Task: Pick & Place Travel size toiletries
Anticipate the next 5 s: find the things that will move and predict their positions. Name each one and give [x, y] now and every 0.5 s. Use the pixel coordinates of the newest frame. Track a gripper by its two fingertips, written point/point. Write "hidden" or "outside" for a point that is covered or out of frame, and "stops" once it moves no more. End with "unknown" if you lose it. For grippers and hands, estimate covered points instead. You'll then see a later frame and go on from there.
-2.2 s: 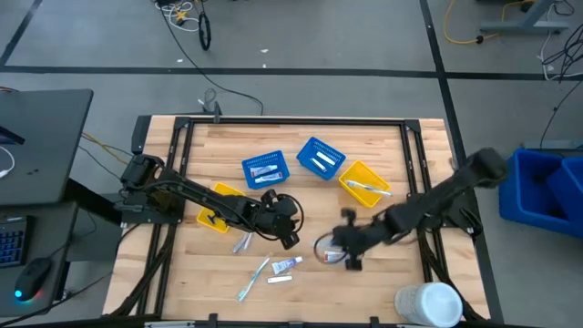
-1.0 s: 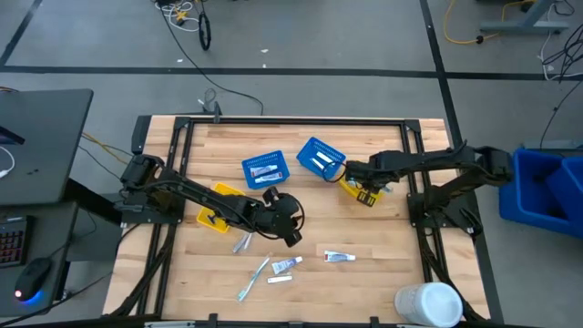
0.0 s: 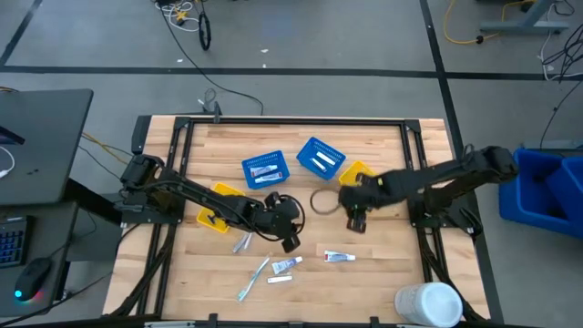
robot's left gripper: [298, 217]/[302, 224] [292, 226]/[295, 233] [291, 230]/[294, 237] [280, 227]/[282, 235] [275, 220]/[278, 228] [283, 246]/[285, 254] [287, 244]/[290, 256] [293, 248]/[295, 260] stops
robot's right gripper: [347, 211]/[349, 202] [336, 256]/[334, 242] [337, 252]/[336, 240] [332, 252]/[331, 238] stops

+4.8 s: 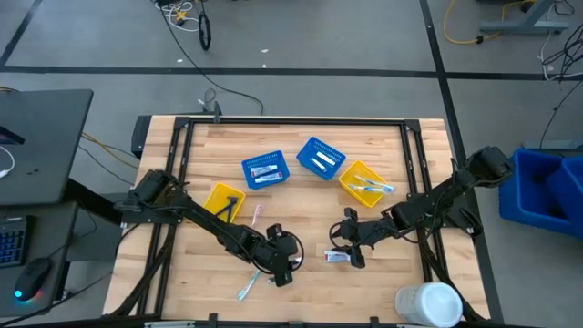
purple and white toothpaste tube: [286, 265] [286, 265] [287, 264] hidden hidden hidden hidden [265, 171] [262, 174] hidden [262, 176]
robot's left gripper: [295, 249]/[298, 262] [295, 255]/[297, 268] [289, 260]/[292, 273] [287, 252]/[289, 264] [284, 250]/[287, 259] [288, 244]/[290, 250] [272, 189]/[275, 194] [273, 163]/[276, 168] [264, 167]/[268, 173] [269, 167]/[274, 176] [278, 217]/[281, 228]

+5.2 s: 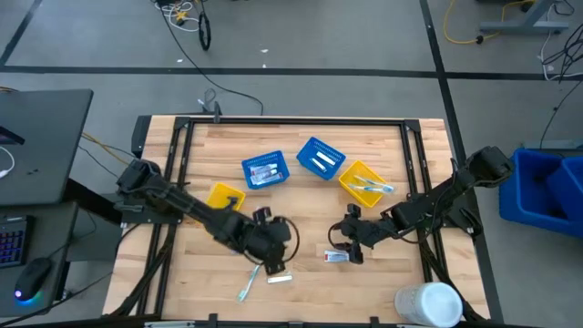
small flat white packet: [280, 279] [280, 279] [280, 279] [280, 279] hidden [318, 237] [319, 234] [321, 233] hidden [322, 165] [321, 163]
robot's left gripper: [285, 233]/[288, 245] [278, 265]/[280, 277] [271, 273]/[272, 285] [271, 272]/[272, 277] [289, 247]/[290, 251] [307, 233]/[308, 237] [311, 232]/[312, 236] [311, 231]/[312, 237] [297, 228]/[300, 237] [275, 198]/[278, 207] [277, 203]/[279, 211]
robot's right gripper: [333, 245]/[333, 230] [331, 240]/[332, 226] [330, 241]/[331, 226] [328, 242]/[328, 229] [321, 251]/[320, 238] [318, 243]/[318, 231] [318, 234]/[318, 232] [319, 234]/[319, 233] [327, 207]/[327, 206] [326, 162]/[327, 161] [323, 158]/[324, 156]

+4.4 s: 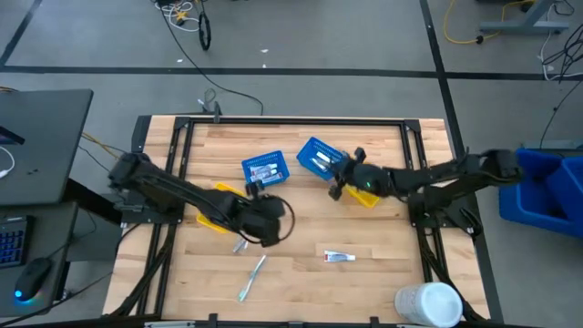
small gray-blue wrapped packet: [240, 243] [240, 243] [240, 243] [240, 243] [240, 243] hidden hidden [240, 243] [240, 243] [239, 240] [231, 232]
robot's left gripper: [278, 205]/[281, 214] [273, 199]/[276, 207] [278, 209]/[280, 217] [275, 211]/[279, 218] [275, 220]/[278, 226] [283, 239]/[284, 242] [262, 217]/[267, 223] [253, 213]/[258, 219] [251, 220]/[256, 226] [256, 223]/[258, 226] [276, 223]/[277, 225]
robot's right gripper: [326, 166]/[327, 165] [325, 159]/[326, 158] [318, 159]/[324, 153] [307, 178]/[311, 168] [306, 215]/[306, 202] [308, 226]/[308, 211] stops

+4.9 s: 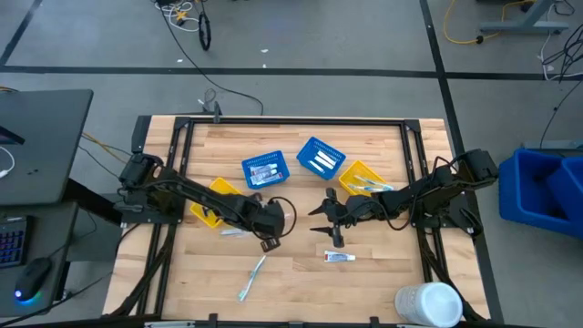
pink wrapped toothbrush: [256, 230] [271, 226] [285, 223] [299, 220] [320, 212] [357, 190] [369, 183] [367, 188] stops
robot's left gripper: [272, 222]/[273, 224] [292, 222]/[293, 225] [297, 219]/[297, 222] [297, 219]/[298, 222] [297, 213]/[300, 219] stops
robot's right gripper: [310, 229]/[309, 216] [308, 229]/[306, 212] [307, 224]/[306, 214] [307, 222]/[306, 217] [315, 220]/[315, 215] [353, 190]/[355, 186] [377, 179]/[380, 176] [368, 190]/[371, 185] [360, 192]/[367, 179] [328, 217]/[329, 203] [324, 227]/[324, 216]

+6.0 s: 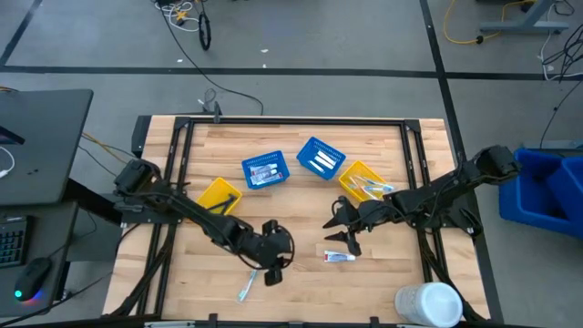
blue and white toothpaste tube: [339, 257] [339, 257] [339, 257] [339, 257] [339, 257] [339, 257] [339, 257] [339, 257] [327, 247] [317, 234] [314, 223]
robot's left gripper: [292, 252]/[293, 260] [289, 255]/[291, 263] [276, 269]/[278, 276] [249, 261]/[253, 267] [246, 244]/[248, 251] [253, 247]/[257, 256] [261, 252]/[265, 262] [264, 246]/[268, 257] [277, 242]/[280, 254] [294, 229]/[301, 237] [296, 227]/[302, 234]
robot's right gripper: [325, 238]/[324, 229] [331, 252]/[327, 240] [332, 255]/[328, 242] [330, 252]/[327, 238] [331, 252]/[327, 238] [332, 253]/[328, 237] [336, 255]/[332, 241] [344, 264]/[342, 250] [340, 257]/[339, 251] [316, 232]/[317, 225] [321, 228]/[321, 220]

